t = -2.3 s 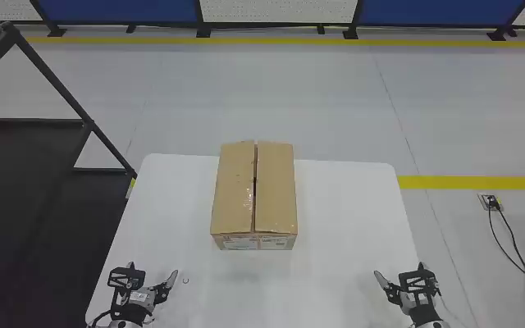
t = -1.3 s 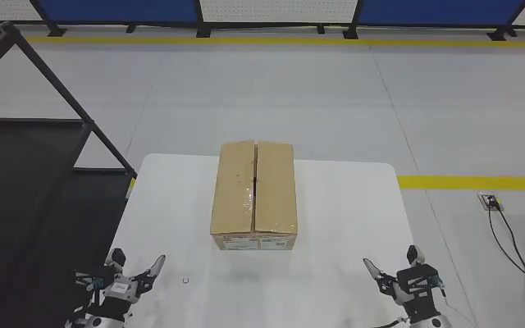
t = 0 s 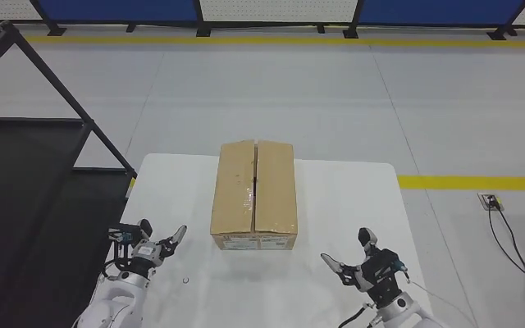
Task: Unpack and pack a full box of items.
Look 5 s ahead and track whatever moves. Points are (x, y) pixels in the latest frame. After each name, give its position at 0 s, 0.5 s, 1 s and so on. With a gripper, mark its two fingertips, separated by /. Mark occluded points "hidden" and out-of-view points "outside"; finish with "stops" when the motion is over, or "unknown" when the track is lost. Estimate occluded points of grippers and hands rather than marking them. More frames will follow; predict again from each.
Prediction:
brown cardboard box: (254, 195) (254, 195) (262, 197) (265, 198) (265, 198) (267, 197) (271, 196) stops
robot's left gripper: (142, 223)/(187, 228) (177, 218)/(217, 232) (193, 219)/(233, 238) (205, 223)/(242, 247) (194, 223)/(233, 237) (213, 224)/(251, 243) (237, 225)/(274, 251) (193, 208)/(232, 225) (149, 202)/(190, 210) (146, 200)/(187, 204) (146, 201)/(187, 205)
robot's right gripper: (319, 259)/(364, 229) (307, 268)/(347, 232) (307, 270)/(346, 235) (305, 275)/(343, 236) (307, 272)/(344, 237) (312, 274)/(347, 240) (323, 274)/(352, 238) (319, 264)/(348, 233) (316, 242)/(337, 223) (296, 234)/(310, 229) (290, 227)/(300, 226)

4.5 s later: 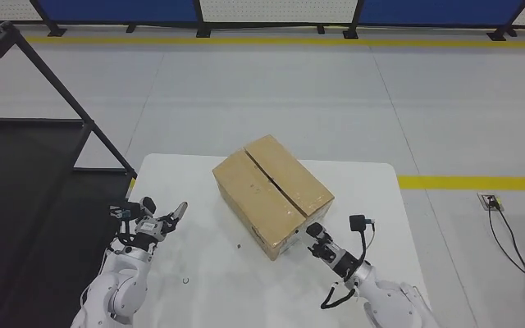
brown cardboard box: (273, 195) (273, 195) (273, 195) (274, 197) (272, 209) (272, 221) (273, 225) (275, 227) (277, 228) (277, 226) (278, 220)
clear packing tape strip: hidden hidden hidden hidden (243, 162) (240, 166) (239, 168) stops
robot's left gripper: (146, 200)/(187, 204) (146, 201)/(187, 205) (145, 201)/(186, 206) (142, 199)/(183, 203) (138, 193)/(180, 196) (153, 194)/(193, 200) (168, 195)/(207, 207) (179, 197)/(216, 212) (184, 198)/(221, 214) stops
robot's right gripper: (296, 234)/(310, 229) (290, 227)/(300, 226) (282, 222)/(291, 222) (284, 219)/(284, 219) (285, 235)/(285, 234) (291, 253)/(291, 253) (298, 260)/(301, 250) (320, 300)/(327, 260) (310, 302)/(331, 263) (295, 297)/(328, 263) (299, 272)/(338, 248)

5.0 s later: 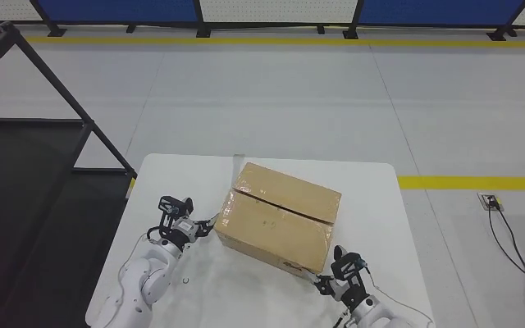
brown cardboard box: (278, 220) (281, 217) (283, 219) (287, 220) (291, 218) stops
clear packing tape strip: (237, 171) (233, 173) (231, 175) (231, 176) (231, 177) (231, 177) (231, 177) (229, 176) (217, 168) (197, 165) (185, 184)
robot's left gripper: (187, 200)/(223, 216) (190, 203)/(226, 219) (195, 207)/(231, 226) (202, 209)/(238, 230) (205, 210)/(240, 230) (187, 188)/(225, 210) (196, 172)/(230, 196) (205, 164)/(237, 189) (186, 155)/(228, 171) (163, 162)/(209, 172) (138, 181)/(187, 182)
robot's right gripper: (299, 272)/(338, 248) (310, 265)/(347, 243) (326, 263)/(356, 239) (327, 270)/(363, 250) (332, 259)/(369, 245) (347, 262)/(377, 242) (358, 268)/(388, 249) (358, 272)/(390, 253) (355, 272)/(386, 252) (350, 270)/(380, 247) (344, 268)/(373, 242)

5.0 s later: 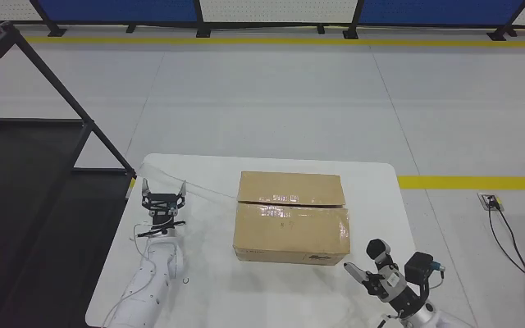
brown cardboard box: (291, 218) (291, 218) (291, 218) (291, 218) (291, 218) (291, 218) (291, 218) (291, 218) (291, 226) (291, 233) (291, 235)
clear packing tape strip: (185, 184) (182, 202) (181, 205) (184, 208) (189, 211) (194, 215) stops
robot's left gripper: (138, 181)/(187, 182) (105, 205)/(157, 198) (102, 210)/(155, 202) (66, 225)/(120, 207) (47, 231)/(100, 204) (88, 206)/(142, 200) (108, 205)/(159, 210) (128, 206)/(174, 219) (156, 203)/(199, 232) (189, 221)/(222, 264) (205, 225)/(235, 265)
robot's right gripper: (344, 268)/(373, 242) (337, 267)/(365, 239) (336, 265)/(364, 237) (328, 260)/(357, 232) (324, 258)/(351, 229) (340, 246)/(353, 219) (351, 219)/(357, 210) (351, 222)/(343, 211) (357, 259)/(339, 232) (353, 300)/(340, 265) (357, 296)/(340, 263)

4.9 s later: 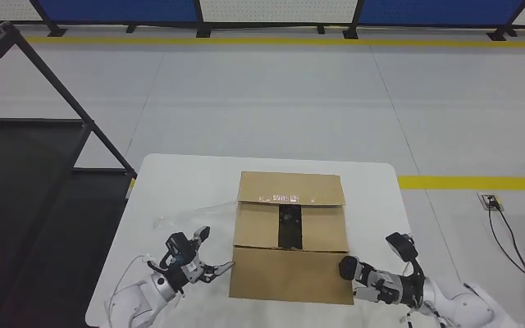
brown cardboard box: (291, 235) (291, 235) (291, 235) (291, 235) (291, 234) (291, 229) (291, 225) (291, 222) (291, 223) (291, 229) (291, 229)
robot's right gripper: (356, 298)/(340, 265) (365, 266)/(340, 242) (356, 248)/(335, 234) (353, 201)/(335, 217) (339, 197)/(329, 219) (336, 164)/(324, 189) (320, 144)/(317, 173) (314, 140)/(312, 171) (313, 125)/(315, 159) (306, 132)/(317, 165) (310, 124)/(315, 158)

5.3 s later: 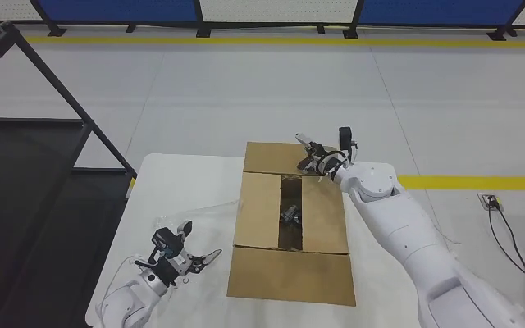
clear packing tape strip: (194, 215) (194, 215) (194, 215) (194, 215) (194, 215) (194, 215) (196, 214) (202, 211) (205, 203) (202, 197) (196, 195)
robot's left gripper: (187, 220)/(222, 253) (178, 219)/(215, 247) (179, 220)/(215, 247) (176, 219)/(214, 247) (176, 217)/(215, 244) (168, 216)/(209, 239) (167, 211)/(206, 231) (179, 199)/(217, 218) (165, 187)/(206, 200) (150, 182)/(194, 191) (123, 186)/(169, 184)
robot's right gripper: (297, 134)/(302, 165) (285, 167)/(293, 190) (281, 171)/(290, 194) (261, 186)/(279, 205) (259, 171)/(270, 193) (240, 163)/(252, 186) (218, 157)/(232, 182) (221, 154)/(234, 179) stops

